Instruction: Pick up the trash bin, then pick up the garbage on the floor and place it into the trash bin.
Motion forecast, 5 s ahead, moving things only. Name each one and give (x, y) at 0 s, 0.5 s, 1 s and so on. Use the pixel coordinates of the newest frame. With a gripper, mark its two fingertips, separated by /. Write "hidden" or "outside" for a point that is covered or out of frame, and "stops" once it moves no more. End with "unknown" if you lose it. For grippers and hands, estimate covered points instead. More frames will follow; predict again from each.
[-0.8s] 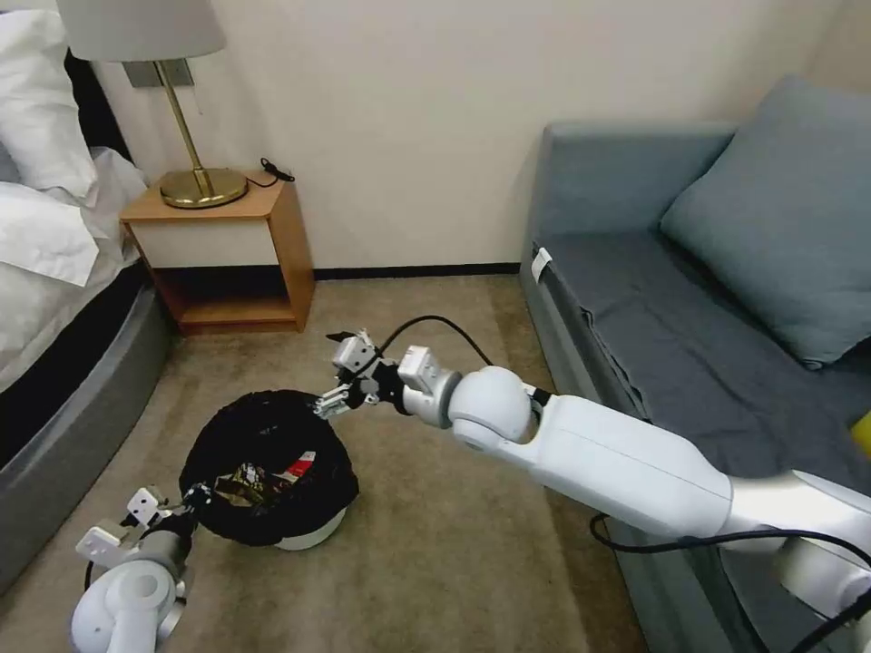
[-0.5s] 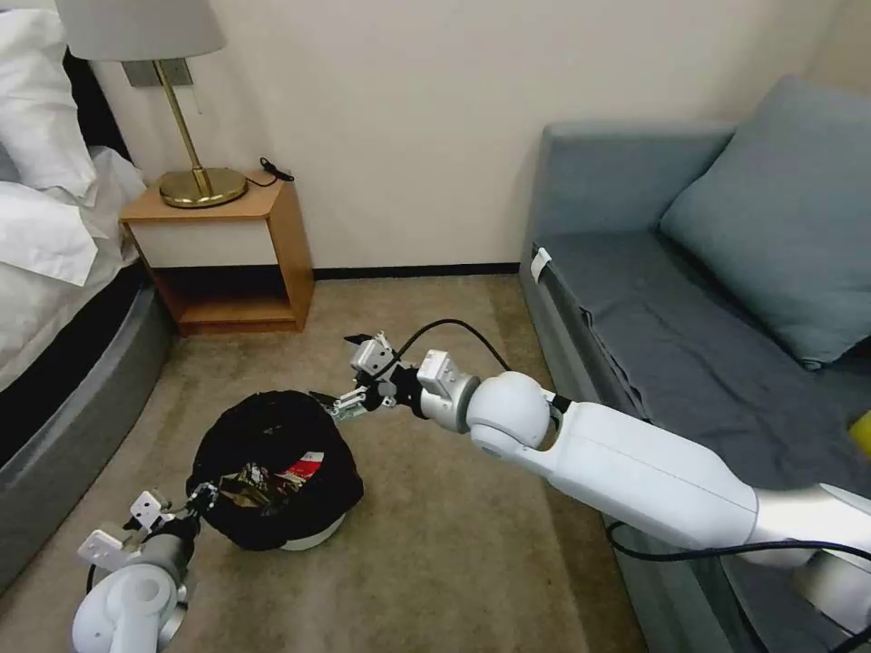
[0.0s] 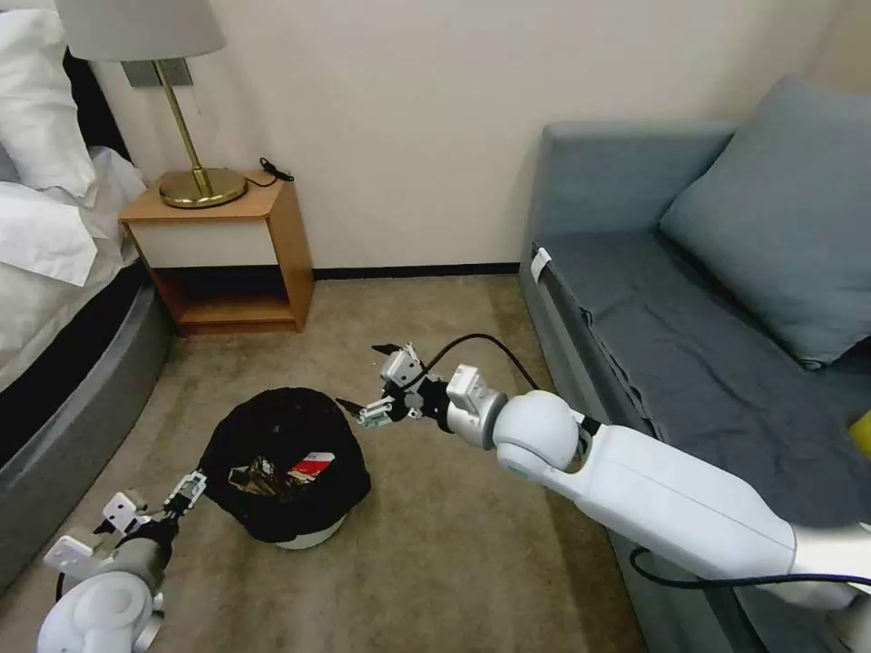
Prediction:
robot's left gripper: (173, 511)/(207, 469) (134, 483)/(181, 445) (148, 417)/(215, 398) (168, 407)/(240, 396) (186, 422)/(260, 411) (199, 413)/(273, 403) (195, 401)/(271, 393) stops
robot's right gripper: (377, 349)/(341, 401) (416, 343)/(376, 392) (506, 324)/(454, 366) (604, 333)/(536, 358) (665, 363)/(585, 372) (681, 367)/(597, 375) (665, 372)/(584, 382) stops

